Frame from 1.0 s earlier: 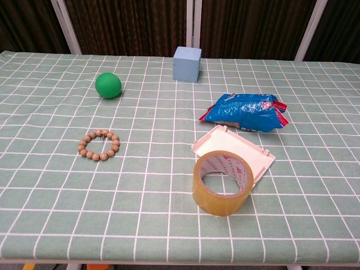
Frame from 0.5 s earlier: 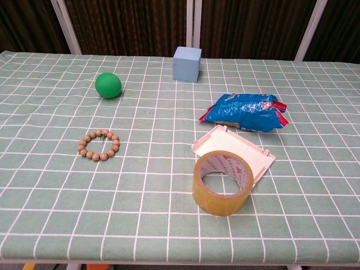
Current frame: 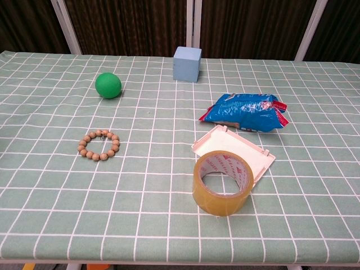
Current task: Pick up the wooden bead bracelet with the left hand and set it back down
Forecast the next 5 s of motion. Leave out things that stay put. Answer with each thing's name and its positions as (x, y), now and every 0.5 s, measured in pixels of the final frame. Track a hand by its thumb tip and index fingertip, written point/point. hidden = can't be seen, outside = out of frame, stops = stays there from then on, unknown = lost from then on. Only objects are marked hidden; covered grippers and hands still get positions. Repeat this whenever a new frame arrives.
wooden bead bracelet: (98, 145) (98, 145) (98, 145) (98, 145) (98, 145) (94, 139) (90, 121) (78, 84) (71, 69) (70, 78) (64, 92)
left robot hand: outside (43, 157)/(67, 134) (74, 159)/(96, 140) (83, 161)/(97, 148) (87, 160)/(91, 151) (88, 147)/(84, 140) (82, 113)/(79, 108) (67, 65)/(73, 68) (51, 32)/(66, 45) (71, 54)/(75, 62) (73, 65)/(71, 79)

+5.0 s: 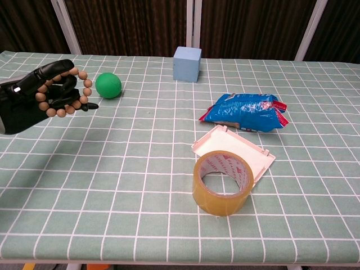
wooden bead bracelet: (64, 92) (76, 91) (75, 88) (73, 89) (73, 87) (75, 86) (82, 84) (81, 79) (85, 80) (107, 129) (121, 143)
left robot hand: (73, 65)/(71, 79) (55, 52)/(73, 79) (54, 54)/(70, 78) (60, 65)/(68, 79) (61, 66)/(67, 77) (63, 67)/(69, 77) (71, 72)/(76, 82) (89, 70)/(90, 88) (98, 72)/(101, 91) (85, 100)/(97, 124) (8, 38)/(28, 56)

